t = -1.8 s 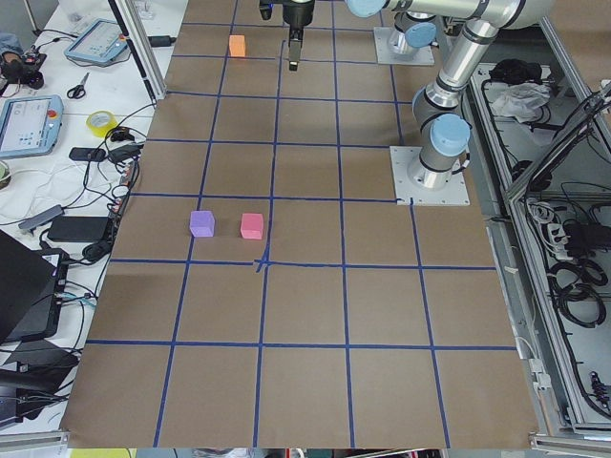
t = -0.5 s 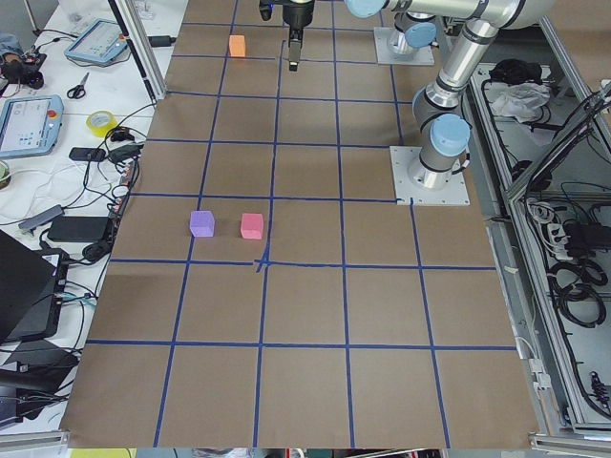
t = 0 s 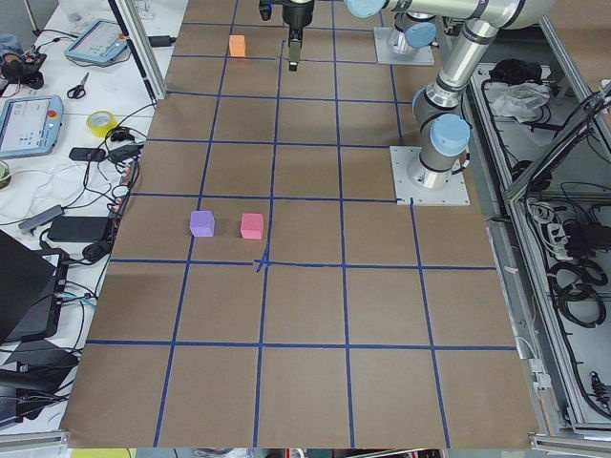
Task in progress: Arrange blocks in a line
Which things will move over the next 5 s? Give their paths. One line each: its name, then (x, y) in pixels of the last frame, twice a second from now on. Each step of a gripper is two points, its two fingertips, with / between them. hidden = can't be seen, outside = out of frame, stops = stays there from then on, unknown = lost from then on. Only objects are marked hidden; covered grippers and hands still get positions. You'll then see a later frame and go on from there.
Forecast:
orange block: (237, 46) (237, 46) (237, 46) (237, 46) (237, 46) (236, 45) (234, 44) (231, 42) (232, 60) (233, 80) (233, 86)
robot's right gripper: outside outside outside (255, 2)/outside (238, 32)/(241, 19) (238, 48)/(241, 35) (238, 52)/(240, 41) (233, 47)/(235, 39) (229, 57)/(232, 49) (233, 83)/(236, 76) (236, 95)/(237, 86)

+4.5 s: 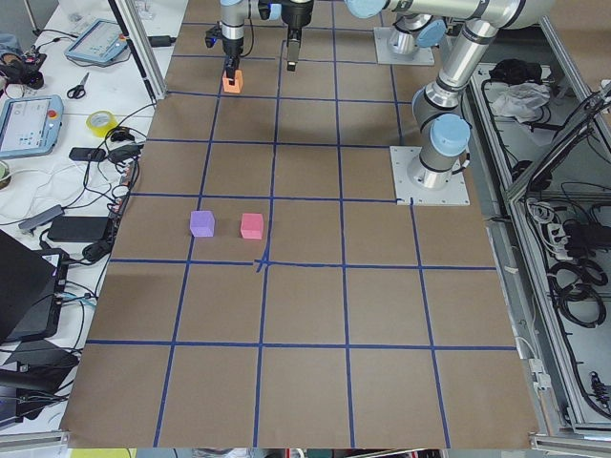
orange block: (233, 81) (233, 86) (232, 92) stops
robot's left gripper: (290, 71)/(292, 50) (291, 71)/(292, 50) (291, 71)/(292, 50) (287, 70)/(289, 49) (282, 72)/(286, 52) (272, 79)/(276, 57) (254, 96)/(254, 72) (228, 100)/(233, 78) (229, 99)/(232, 80) (228, 91)/(228, 74) (232, 101)/(234, 86)
robot's right gripper: (233, 85)/(236, 77) (236, 95)/(237, 86) (234, 96)/(235, 87) (234, 100)/(235, 91) (232, 98)/(235, 84) (233, 69)/(237, 57) (242, 10)/outside outside outside outside outside

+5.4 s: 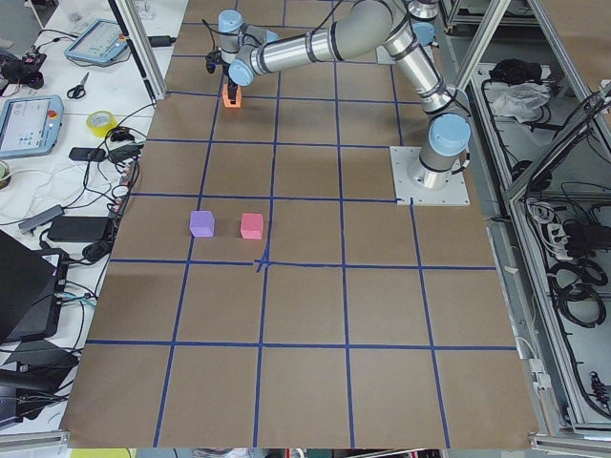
orange block: (232, 95) (222, 104) (212, 112) (211, 139) (217, 182) (219, 202) (217, 208) (217, 214) (218, 220) (221, 222) (224, 223)
robot's left gripper: (234, 103)/(236, 89) (233, 101)/(235, 92) (216, 112)/(217, 101) (211, 152)/(211, 139) (223, 198)/(224, 184) (222, 210)/(224, 196) (219, 215)/(221, 201) (221, 222)/(223, 208) (221, 227)/(223, 213) (227, 229)/(229, 215) (229, 230)/(231, 216)

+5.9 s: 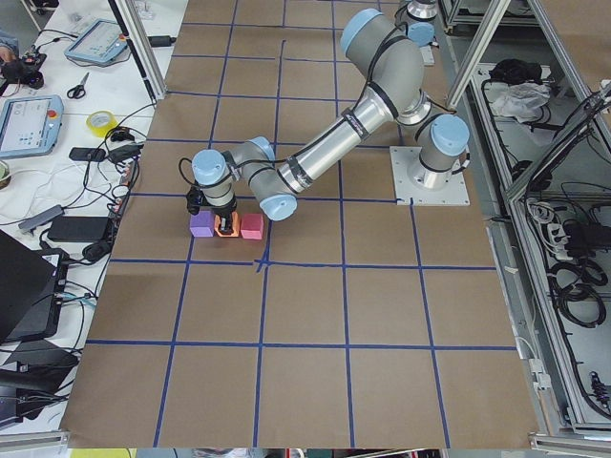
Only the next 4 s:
robot's left gripper: (231, 231)/(232, 217) (231, 231)/(233, 217) (231, 233)/(234, 213) (230, 229)/(233, 204) (238, 189)/(243, 164) (250, 113)/(254, 91) (263, 70)/(262, 49) (275, 61)/(273, 40) (281, 60)/(279, 39)

